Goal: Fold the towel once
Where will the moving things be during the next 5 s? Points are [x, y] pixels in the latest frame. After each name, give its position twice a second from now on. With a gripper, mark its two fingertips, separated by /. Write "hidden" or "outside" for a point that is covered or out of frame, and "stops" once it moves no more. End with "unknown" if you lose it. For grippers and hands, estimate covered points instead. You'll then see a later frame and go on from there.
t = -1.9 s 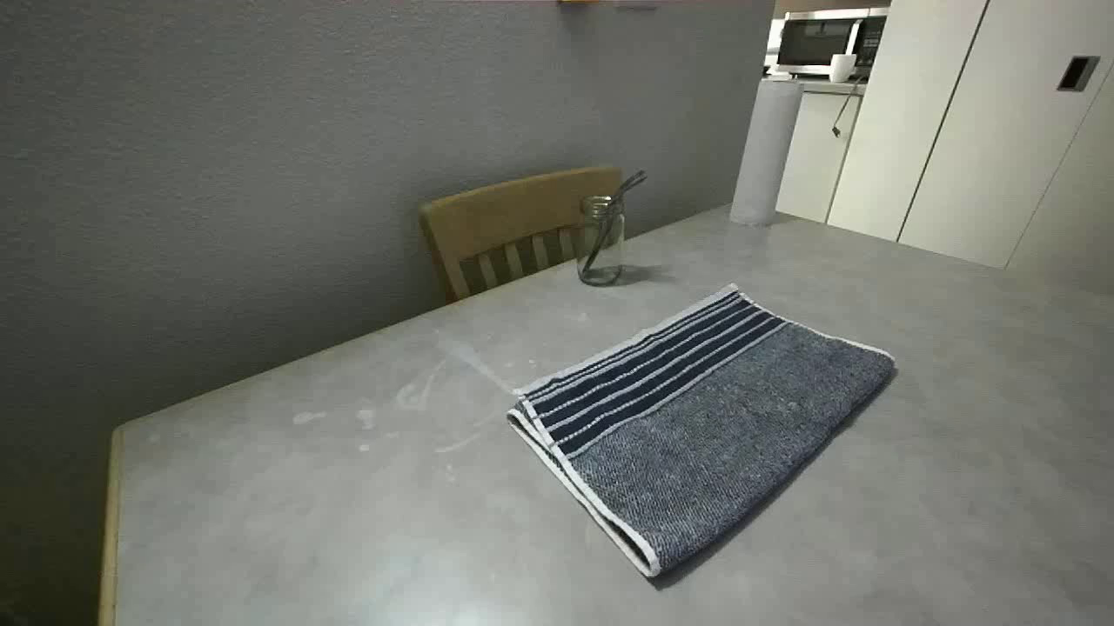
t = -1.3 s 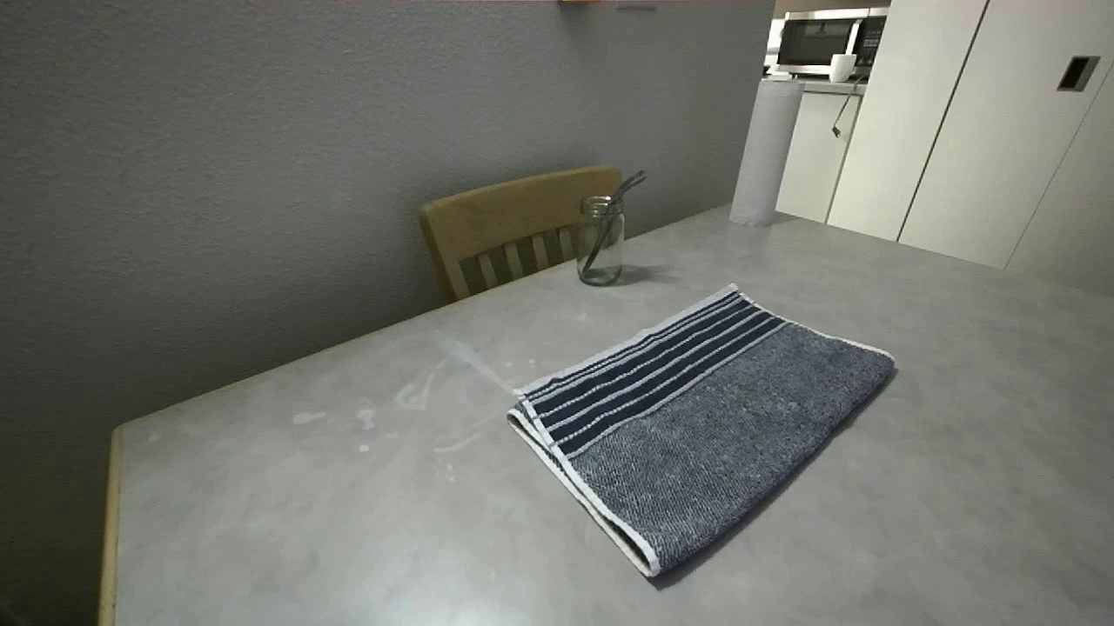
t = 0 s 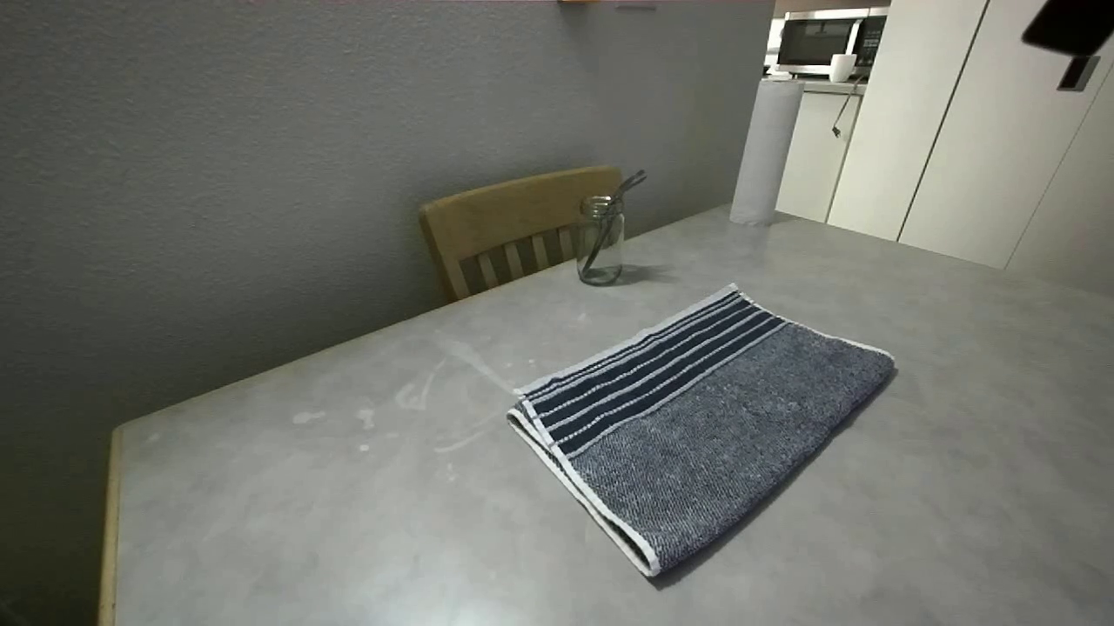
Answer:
gripper: [1072, 5]/[1057, 28] [924, 110]/[865, 136] [798, 240]/[730, 279] [763, 287]/[695, 330] [762, 284]/[694, 327] [742, 303]/[677, 344] [666, 352]/[604, 396] [627, 386]/[562, 436] [626, 385]/[560, 437] [619, 425]/[557, 488] [623, 446]/[574, 521]

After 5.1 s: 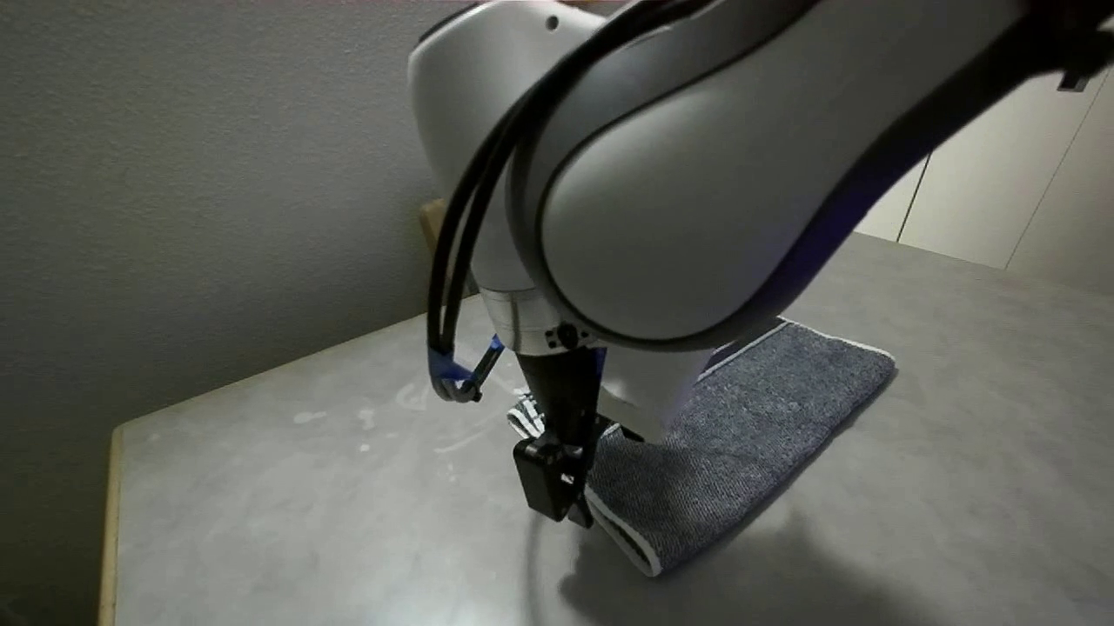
gripper: [629, 439]/[582, 516] [624, 412]/[582, 492] [620, 414]/[573, 487] [620, 416]/[567, 487] [596, 403]/[538, 467] [595, 403]/[532, 461] [614, 409]/[551, 468] [649, 405]/[591, 471] [648, 396]/[593, 462] [598, 376]/[537, 435] [572, 389]/[507, 439]

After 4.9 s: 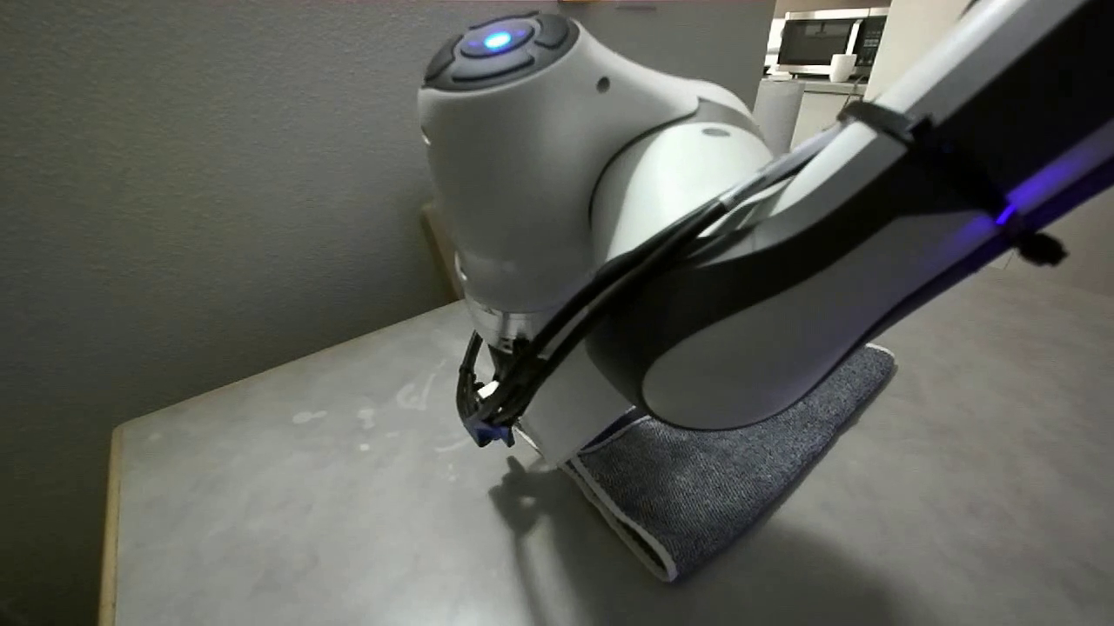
gripper: [572, 385]/[507, 437] [584, 409]/[518, 456] [591, 409]/[525, 458] [606, 412]/[541, 466] [620, 402]/[559, 458] [621, 394]/[561, 448] [599, 380]/[536, 428] [593, 390]/[529, 434] [589, 394]/[525, 439] [595, 412]/[534, 461] [598, 411]/[540, 461]

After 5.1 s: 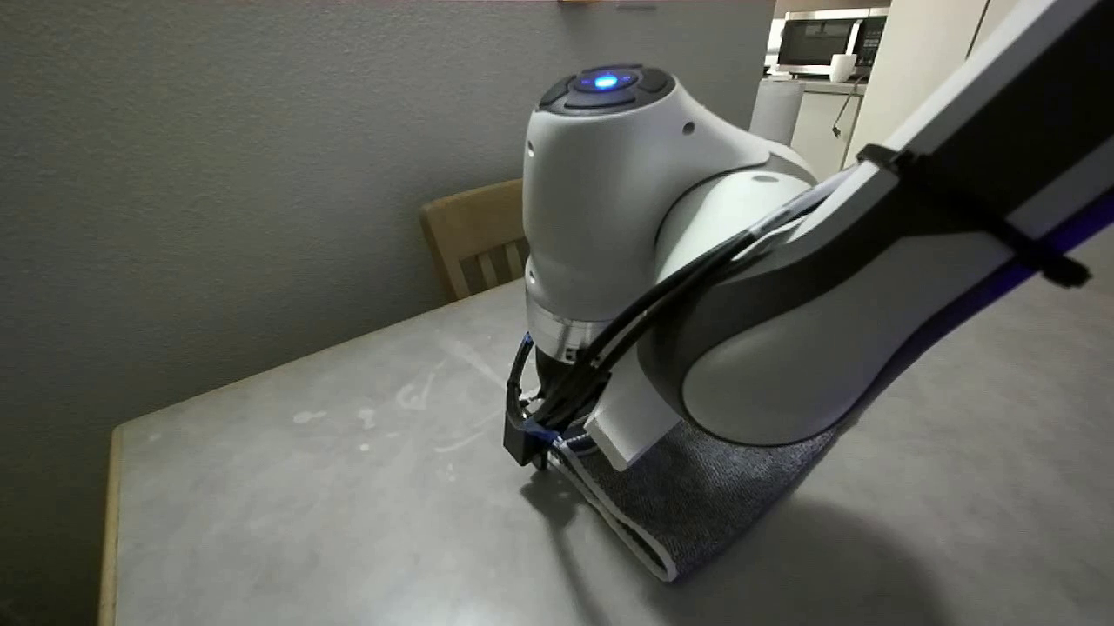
blue striped towel: [703, 423] [703, 423] [701, 425] [700, 426] [698, 426] [695, 424] [691, 421] [686, 419] [678, 416] [684, 400] [698, 378]
gripper: [598, 411]/[540, 461] [590, 416]/[541, 459] [576, 427]/[547, 452] [569, 433]/[565, 437] [566, 432]/[562, 436] [559, 420]/[555, 424] [557, 406]/[554, 410] [549, 390]/[546, 395] [541, 377]/[539, 381] [578, 339]/[577, 343] [628, 295]/[628, 298]

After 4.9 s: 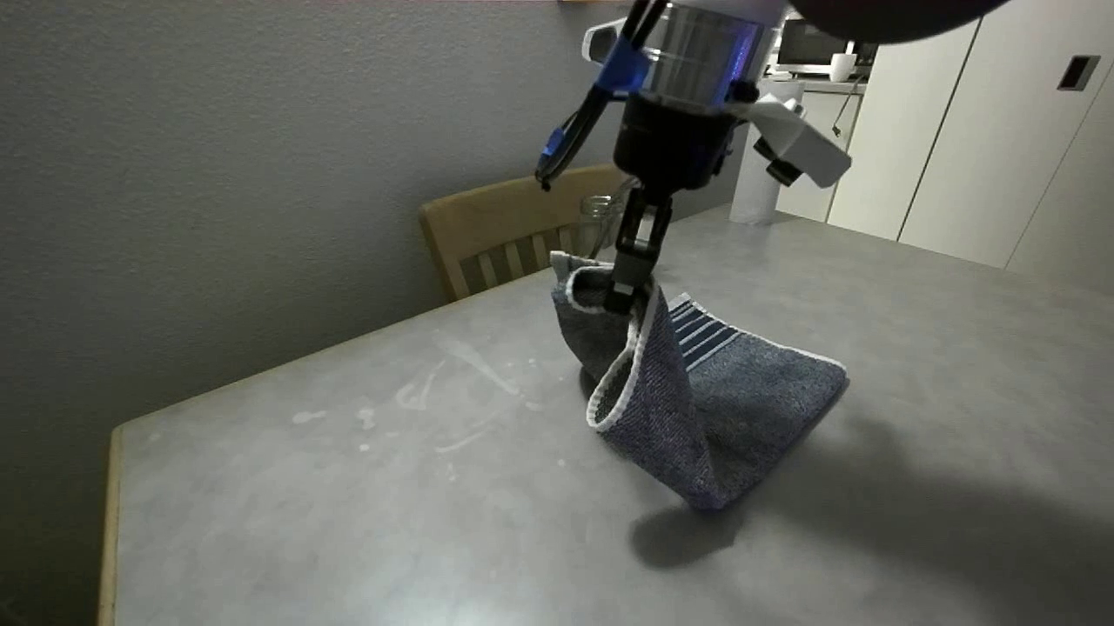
blue striped towel: [694, 381] [706, 369] [706, 370] [705, 370] [705, 361] [705, 352] [706, 344] [707, 341] [708, 341] [717, 334] [723, 335]
gripper: [614, 304]/[614, 307] [655, 282]/[655, 285] [657, 283]/[657, 286] [655, 285]/[655, 288] [656, 282]/[656, 285] [665, 265]/[665, 268] [670, 250]/[671, 252] [679, 249]/[680, 251] [686, 250]/[686, 252] [714, 237]/[715, 239] [737, 243]/[738, 245]

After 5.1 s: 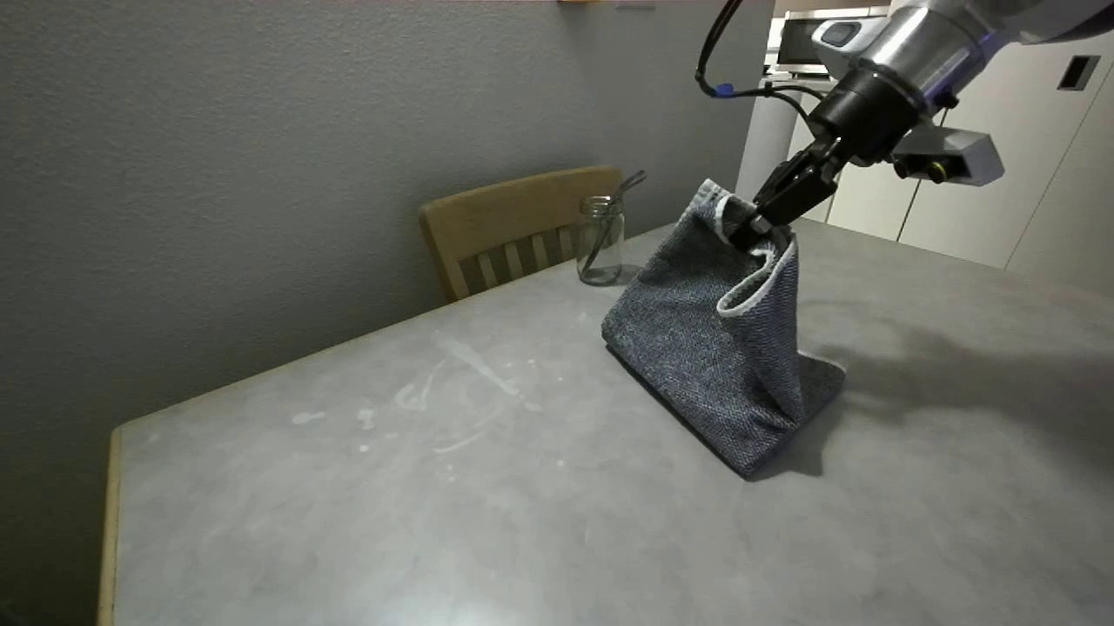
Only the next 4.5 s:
blue striped towel: [724, 336] [730, 335] [733, 330] [728, 335] [729, 349] [731, 362] stops
gripper: [739, 246]/[740, 248] [753, 247]/[755, 248] [755, 239]/[757, 240] [744, 253]/[748, 254] [746, 242]/[750, 243] [749, 232]/[766, 236] [736, 227]/[781, 235] [710, 198]/[735, 207] [706, 193]/[699, 215] [746, 213]/[714, 241]

